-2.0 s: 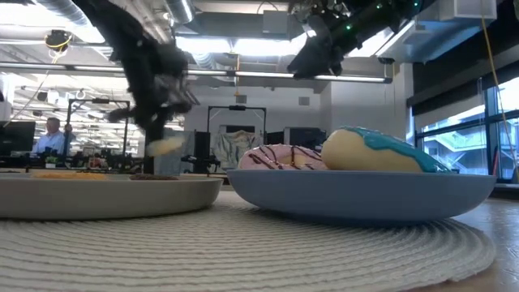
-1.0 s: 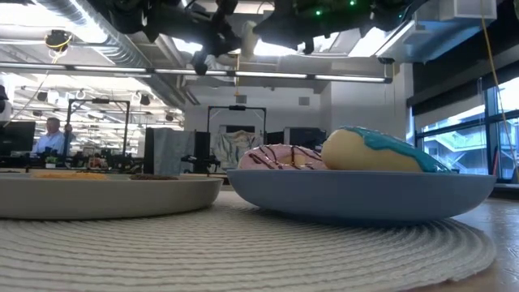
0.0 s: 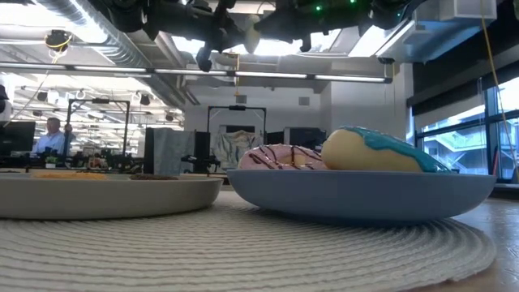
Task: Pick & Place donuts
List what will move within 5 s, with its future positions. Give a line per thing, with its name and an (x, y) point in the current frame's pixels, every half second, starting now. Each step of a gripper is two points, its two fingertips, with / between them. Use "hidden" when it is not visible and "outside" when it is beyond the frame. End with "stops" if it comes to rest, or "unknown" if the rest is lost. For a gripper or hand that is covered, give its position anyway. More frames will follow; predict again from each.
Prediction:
green frosted donut with chocolate drizzle: (252, 34) (258, 37) (271, 44) (353, 36) (405, 65) (427, 78) (444, 85) (450, 90) (439, 93) (432, 94) (430, 100)
robot's left gripper: (250, 38)/(251, 36) (250, 39)/(252, 35) (230, 42)/(237, 30) (219, 50)/(227, 40) (218, 57)/(226, 48) (215, 59)/(223, 50) (212, 66)/(221, 57) (212, 67)/(221, 58) (211, 68)/(220, 59) (211, 68)/(220, 60) (209, 72)/(218, 65)
robot's right gripper: (256, 29)/(258, 32) (259, 32)/(259, 32) (275, 32)/(275, 32) (369, 4)/(369, 5) (417, 49)/(416, 50) (416, 72)/(415, 72) (442, 62)/(442, 62) (441, 71)/(441, 72) (427, 74)/(426, 77) (412, 68)/(411, 69) (412, 84)/(412, 85)

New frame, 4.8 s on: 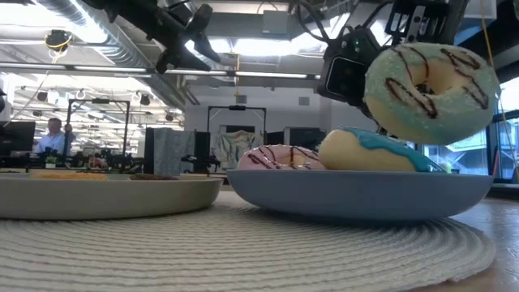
green frosted donut with chocolate drizzle: (431, 94) (427, 109) (485, 113) hidden (434, 235) (434, 242) (434, 242) (434, 242) (435, 238) (437, 234) (441, 234)
blue plate: (360, 194) (362, 182) (361, 195) stops
robot's left gripper: (211, 69)/(220, 61) (209, 73)/(218, 65) (209, 73)/(218, 65) (208, 74)/(217, 67) (202, 83)/(211, 77) (207, 80)/(215, 74) (213, 66)/(216, 54) (184, 23)/(180, 1) (174, 14)/outside (175, 15)/outside (177, 16)/outside
robot's right gripper: (416, 69)/(416, 70) (412, 83)/(411, 86) (411, 62)/(402, 92) (361, 61)/(353, 91) (330, 76)/(323, 103) (310, 67)/(304, 86) outside/(304, 1) outside outside/(517, 101) outside outside

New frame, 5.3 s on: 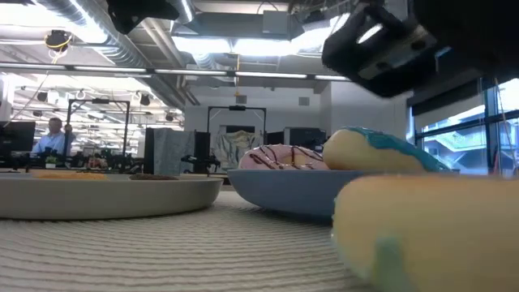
green frosted donut with chocolate drizzle: (444, 236) hidden hidden hidden hidden hidden (303, 1) (298, 12) (293, 20) (290, 23) (287, 26)
robot's left gripper: (177, 16)/outside (178, 15)/outside (185, 13)/outside outside (269, 6)/(270, 9) outside/(264, 1) outside (268, 3)/(268, 16) (271, 17)/(271, 24) (271, 27)/(271, 31) (271, 30)/(271, 30)
robot's right gripper: outside outside outside outside outside outside outside outside (302, 4)/(302, 5) (297, 13)/(297, 14) (294, 19)/(294, 19)

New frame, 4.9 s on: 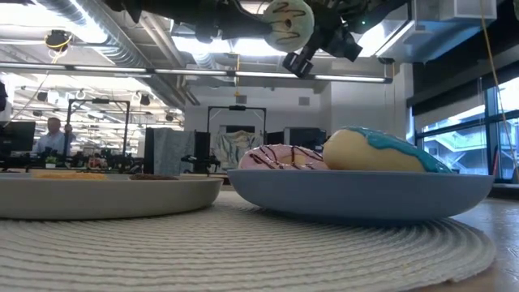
green frosted donut with chocolate drizzle: (288, 24) (282, 40) (289, 55) (322, 65) (367, 104) (384, 105) (395, 114) (406, 128) (410, 132) (413, 134) (413, 138)
robot's left gripper: (271, 29)/(271, 29) (267, 44)/(267, 43) (255, 66)/(255, 66) (309, 47)/(309, 47) (350, 92)/(350, 92) (349, 90)/(349, 90) (362, 113)/(362, 113) (369, 115)/(371, 111) (376, 118)/(377, 115) (376, 117)/(380, 111) (368, 122)/(373, 114)
robot's right gripper: (296, 14)/(296, 14) (290, 11)/(284, 23) (294, 9)/(292, 23) (329, 38)/(328, 49) (334, 37)/(332, 48) (332, 37)/(329, 48) stops

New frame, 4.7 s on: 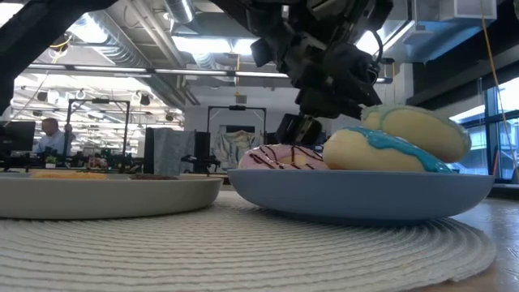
green frosted donut with chocolate drizzle: (414, 135) (411, 141) (408, 147) stops
robot's left gripper: (372, 119)/(376, 114) (365, 125)/(373, 113) (356, 132)/(368, 115) (339, 102)/(346, 88) (273, 30)/(272, 18) (206, 33)/(204, 23) (168, 33)/(164, 23) (144, 23)/(137, 13) (137, 37)/(132, 27) (142, 49)/(139, 40) (145, 50)/(142, 41)
robot's right gripper: (331, 38)/(327, 48) (331, 38)/(327, 48) (331, 38)/(328, 48) (331, 38)/(328, 48) outside/(330, 1) (293, 53)/(296, 62) (349, 59)/(353, 69) (379, 70)/(384, 79) (390, 63)/(394, 73) (386, 72)/(393, 80) (382, 77)/(387, 86)

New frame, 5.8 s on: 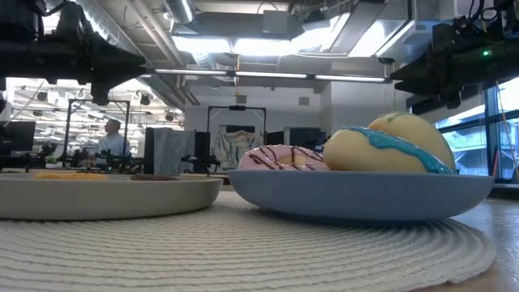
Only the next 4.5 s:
robot's left gripper: (147, 71)/(145, 63) (147, 76)/(146, 69) (146, 81)/(145, 75) stops
robot's right gripper: (389, 78)/(394, 87) (394, 91)/(401, 99) (400, 88)/(402, 97) (400, 88)/(401, 96) (400, 76)/(397, 84) stops

